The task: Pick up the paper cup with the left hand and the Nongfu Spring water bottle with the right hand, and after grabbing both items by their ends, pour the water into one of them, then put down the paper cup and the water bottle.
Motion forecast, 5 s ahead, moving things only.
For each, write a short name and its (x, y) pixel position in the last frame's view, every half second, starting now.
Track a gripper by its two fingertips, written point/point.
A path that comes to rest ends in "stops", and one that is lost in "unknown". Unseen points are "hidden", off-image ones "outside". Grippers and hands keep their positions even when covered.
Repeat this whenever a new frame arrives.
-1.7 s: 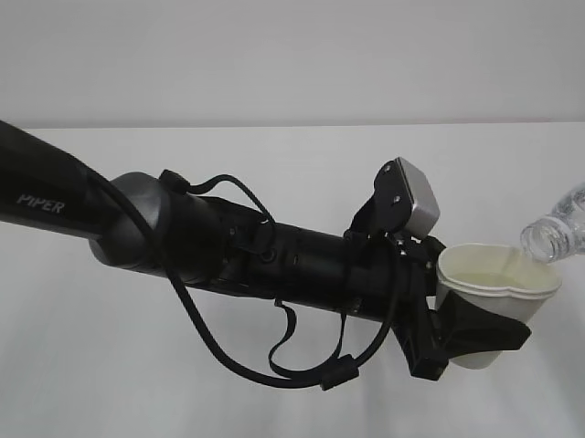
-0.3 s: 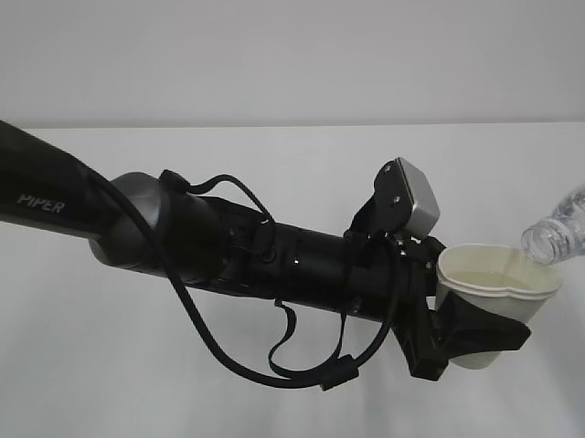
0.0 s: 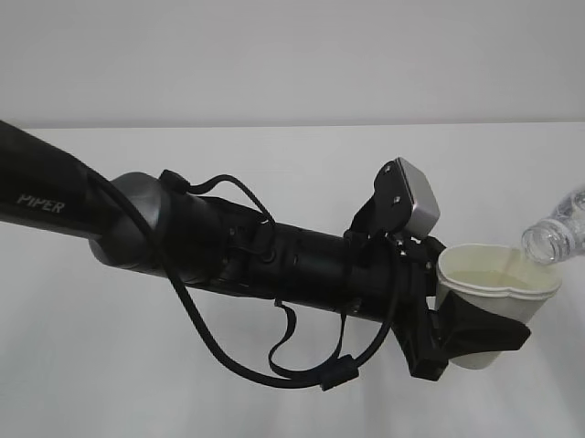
clear plastic water bottle: (560, 229) (560, 231) (560, 232) (560, 232) (560, 232) (560, 229) (559, 224) (558, 208) (558, 196) (560, 182) (563, 171)

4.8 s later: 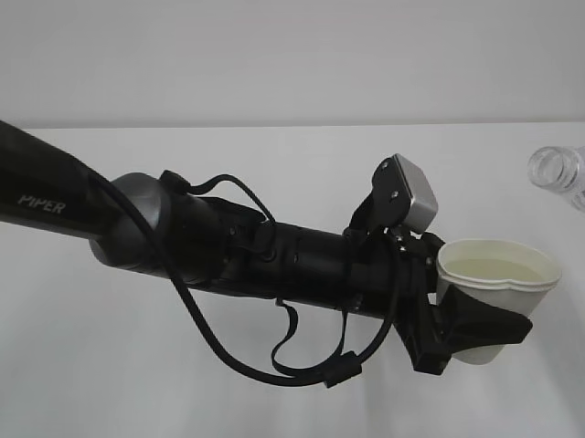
white paper cup: (495, 295) (495, 295) (495, 295) (495, 295) (495, 295) (495, 295) (489, 292) (481, 288) (475, 285) (455, 269) (435, 252)
clear plastic water bottle: (562, 174) (563, 167) (565, 158) (569, 156) (572, 154) (570, 169) (557, 194) (554, 187) (564, 160) (554, 169) (543, 177)
robot's left gripper: (506, 290)/(529, 326) (506, 290)/(529, 326) (506, 290)/(529, 326) (506, 290)/(529, 326) (506, 290)/(529, 325) (506, 290)/(529, 325) (505, 290)/(527, 326) (494, 282)/(515, 316) (485, 281)/(506, 314) (435, 240)/(453, 266) (426, 229)/(443, 257)
robot's right gripper: outside outside outside outside outside (583, 238)/outside (542, 247)/(571, 217) (533, 206)/(568, 184) (531, 186)/(570, 173) (518, 190)/(555, 180) (498, 204)/(533, 199)

